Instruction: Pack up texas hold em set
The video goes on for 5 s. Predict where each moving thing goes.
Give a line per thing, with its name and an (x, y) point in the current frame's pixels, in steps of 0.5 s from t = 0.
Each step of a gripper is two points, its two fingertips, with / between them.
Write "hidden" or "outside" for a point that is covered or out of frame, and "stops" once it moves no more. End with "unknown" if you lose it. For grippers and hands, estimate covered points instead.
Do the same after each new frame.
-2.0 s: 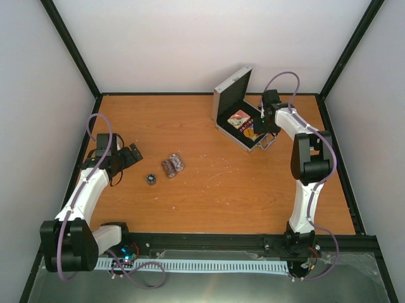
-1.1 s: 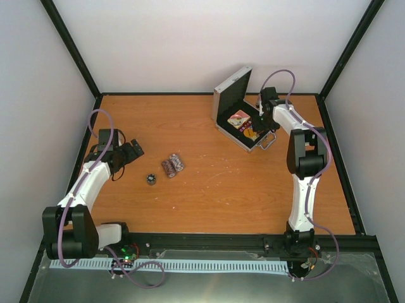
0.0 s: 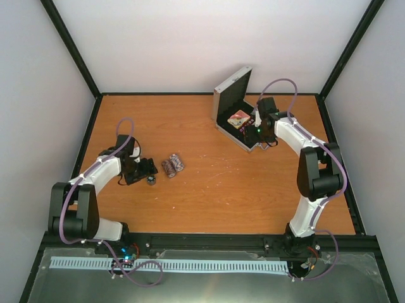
short black chip stack: (151, 179) (151, 179) (151, 179) (161, 168) (186, 155) (209, 153) (210, 153) (210, 152) (210, 148) (237, 133) (256, 128)
robot's left gripper: (141, 179)/(158, 171) (145, 183)/(159, 177) (146, 183)/(156, 179) (149, 177)/(157, 174) (187, 149)/(194, 152) (207, 153)/(213, 157) (207, 152)/(213, 157) (207, 151)/(213, 156) (206, 146)/(216, 155) (197, 108)/(215, 117) (206, 89)/(223, 97)
robot's right gripper: (246, 139)/(262, 139) (248, 142)/(264, 142) (245, 144)/(261, 144) (229, 143)/(245, 141) (212, 131)/(230, 135) (205, 145)/(220, 153) (206, 147)/(217, 153) (204, 149)/(215, 155) (206, 148)/(211, 151) (234, 127)/(240, 130) (262, 122)/(268, 126)

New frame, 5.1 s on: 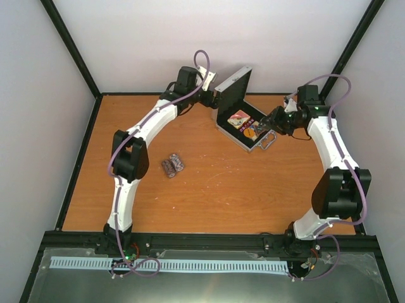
aluminum poker case: (240, 114) (240, 114) (238, 118) (229, 135) (227, 141) stops
short black chip stack: (259, 128) (263, 121) (262, 121) (247, 126) (241, 132) (238, 133) (239, 133) (239, 134) (239, 134) stops
robot's left gripper: (208, 88)/(225, 97) (217, 88)/(225, 93) (216, 97)/(222, 101) (197, 119)/(204, 121) (195, 127)/(203, 129) (195, 135)/(208, 139) (196, 135)/(210, 140) (197, 135)/(211, 140) (196, 133)/(210, 139) stops
robot's right gripper: (263, 121)/(269, 126) (262, 114)/(267, 118) (263, 113)/(269, 117) (247, 118)/(253, 121) (238, 128)/(245, 131) (235, 129)/(242, 132) (236, 128)/(243, 131) (234, 131)/(248, 137) (237, 128)/(257, 131) (233, 130)/(255, 130) (234, 135)/(255, 133)

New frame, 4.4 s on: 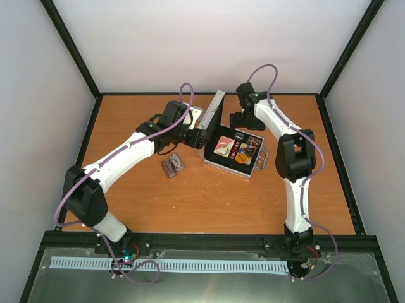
short black chip stack: (239, 135) (242, 136) (245, 138) stops
reddish brown chip roll: (168, 169) (168, 169) (168, 169) (168, 169) (168, 169) (168, 169) (168, 169) (168, 169) (165, 169) (160, 166) (181, 160)
purple and white chip roll: (177, 162) (177, 162) (177, 162) (177, 162) (177, 162) (177, 162) (177, 162) (177, 162) (180, 160) (187, 155) hidden
robot's left gripper: (195, 132)/(210, 138) (195, 132)/(210, 138) (195, 132)/(210, 138) (195, 133)/(210, 138) (195, 130)/(214, 138) (166, 132)/(188, 133) (159, 165)/(177, 160) (160, 169)/(174, 163) (160, 171)/(171, 168) (156, 171)/(165, 168) (167, 154)/(177, 154)
robot's right gripper: (234, 129)/(255, 129) (233, 134)/(254, 133) (240, 138)/(261, 135) (243, 141)/(264, 139) (241, 138)/(262, 136) (244, 124)/(267, 125) (251, 122)/(275, 125) (246, 127)/(268, 131) (244, 133)/(266, 136) (243, 137)/(265, 140) (243, 133)/(265, 135)

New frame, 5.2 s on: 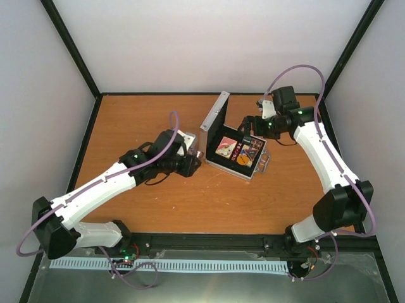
reddish brown chip roll: (197, 158) (211, 157) (216, 157) (220, 154) (241, 141) (239, 129) (230, 127) stops
robot's left gripper: (191, 160)/(200, 163) (206, 159)/(214, 164) (212, 156)/(220, 161) (211, 153)/(223, 160) (164, 111)/(186, 106) (158, 114)/(180, 109) (153, 110)/(177, 109) (154, 111)/(177, 111) stops
robot's right gripper: (239, 131)/(260, 133) (222, 141)/(232, 148) (215, 149)/(223, 154) (216, 151)/(221, 153) (244, 135)/(250, 139) (240, 121)/(246, 125) (230, 121)/(237, 125) (230, 125)/(236, 129) (229, 123)/(240, 130) (239, 106)/(251, 110) (233, 119)/(239, 121)

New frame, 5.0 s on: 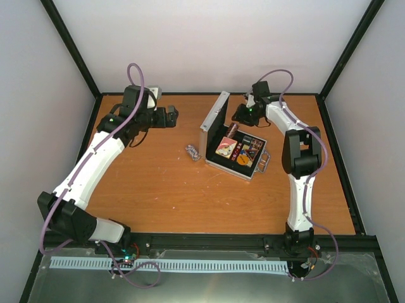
reddish brown chip roll: (232, 130) (233, 132) (232, 135) (232, 135) (232, 135) (232, 135) (232, 135) (236, 137) stops
robot's left gripper: (153, 114)/(177, 113) (154, 115)/(177, 114) (154, 117)/(178, 116) (153, 116)/(177, 116) (152, 117)/(176, 116) (152, 118)/(176, 117) (152, 118)/(176, 117) (152, 118)/(176, 117) (152, 118)/(176, 117) (151, 118)/(175, 117) (156, 126)/(178, 123)
robot's right gripper: (232, 119)/(239, 122) (234, 126)/(240, 129) (235, 136)/(241, 138) (224, 127)/(239, 128) (225, 131)/(242, 133) (225, 131)/(242, 132) (225, 131)/(243, 132) (229, 134)/(247, 133) (230, 135)/(249, 135) (231, 134)/(250, 133) (237, 120)/(257, 121)

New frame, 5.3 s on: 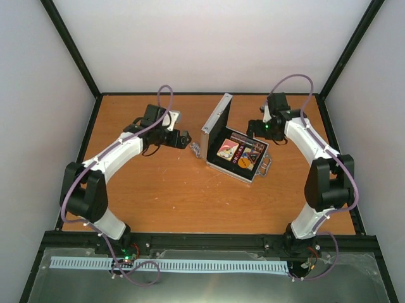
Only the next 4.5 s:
robot's left gripper: (172, 136)/(190, 140) (183, 144)/(195, 155) (189, 146)/(200, 158) (192, 148)/(201, 157) (191, 149)/(199, 157) (192, 147)/(200, 157) (194, 149)/(199, 156) (180, 141)/(189, 147) (189, 135)/(201, 135) (190, 147)/(201, 146)

